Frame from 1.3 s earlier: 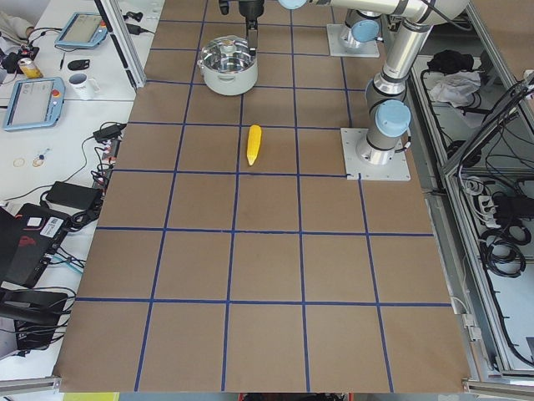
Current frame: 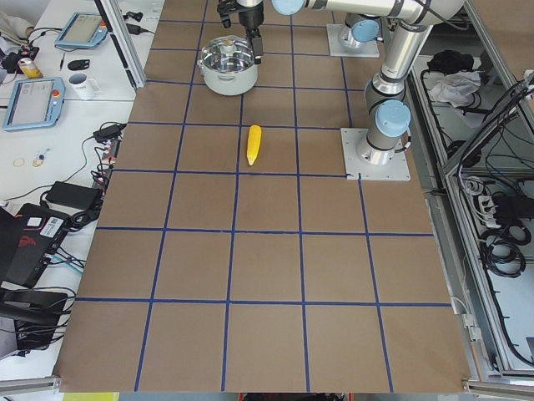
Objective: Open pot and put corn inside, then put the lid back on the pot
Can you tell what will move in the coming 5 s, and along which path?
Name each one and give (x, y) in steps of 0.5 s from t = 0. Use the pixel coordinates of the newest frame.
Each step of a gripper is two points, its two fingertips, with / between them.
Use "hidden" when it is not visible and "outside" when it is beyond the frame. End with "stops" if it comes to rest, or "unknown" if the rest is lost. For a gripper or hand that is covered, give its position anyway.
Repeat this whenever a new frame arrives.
glass pot lid: (228, 53) (228, 53) (228, 53) (228, 53) (228, 53) (228, 53) (228, 53) (228, 53) (228, 53) (227, 46) (228, 35)
robot's left gripper: (258, 64)/(252, 48) (256, 71)/(249, 56) (258, 83)/(240, 72) (257, 94)/(233, 88) (256, 105)/(232, 103) (260, 121)/(237, 124) (262, 131)/(241, 135) (264, 131)/(243, 131) (263, 132)/(243, 131) (262, 136)/(242, 135) (261, 137)/(243, 137)
robot's right gripper: outside outside outside outside (226, 7)/outside (226, 42)/(231, 29) (229, 49)/(233, 37) (225, 50)/(229, 40) (225, 51)/(228, 43) (224, 48)/(226, 42) (224, 33)/(226, 27)

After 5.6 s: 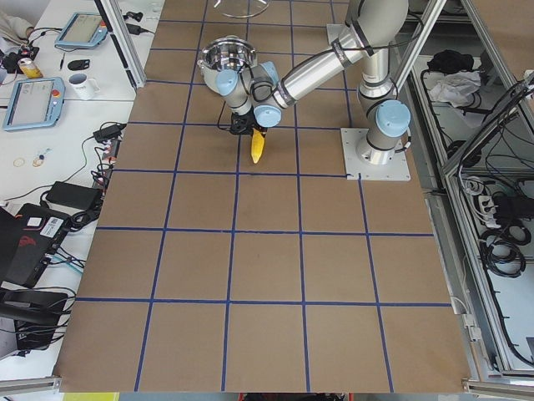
yellow corn cob: (258, 144) (248, 115) (237, 86) (231, 67) (228, 58) (226, 49) (225, 51) (225, 54) (226, 57) (227, 61) (228, 63)
robot's left gripper: (264, 136)/(255, 136) (257, 119)/(247, 119) (244, 83)/(235, 83) (234, 56)/(226, 55) (228, 40)/(220, 39) (231, 40)/(224, 39) (229, 46)/(222, 46) (230, 46)/(222, 46) (232, 47)/(220, 47) (235, 44)/(217, 42) (237, 43)/(217, 39)

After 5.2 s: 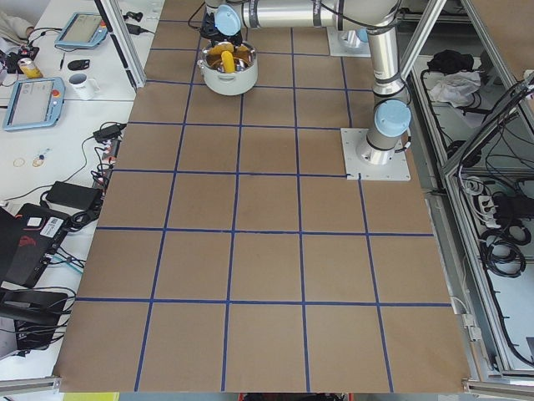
robot's left gripper: (236, 51)/(216, 47) (241, 65)/(222, 55) (253, 63)/(240, 47) (261, 65)/(252, 51) (259, 66)/(253, 50) (255, 65)/(253, 49) (251, 68)/(252, 52) stops
robot's right gripper: outside (231, 36)/(233, 30) (225, 47)/(227, 41) stops

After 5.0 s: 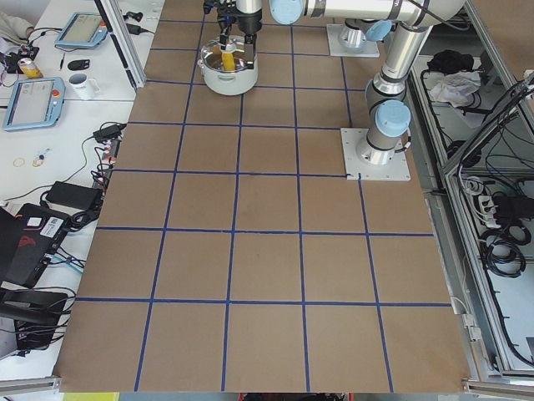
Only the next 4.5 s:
robot's right gripper: (225, 49)/(227, 43) (225, 50)/(227, 44) (223, 49)/(227, 40) (224, 31)/(229, 19) outside outside stops

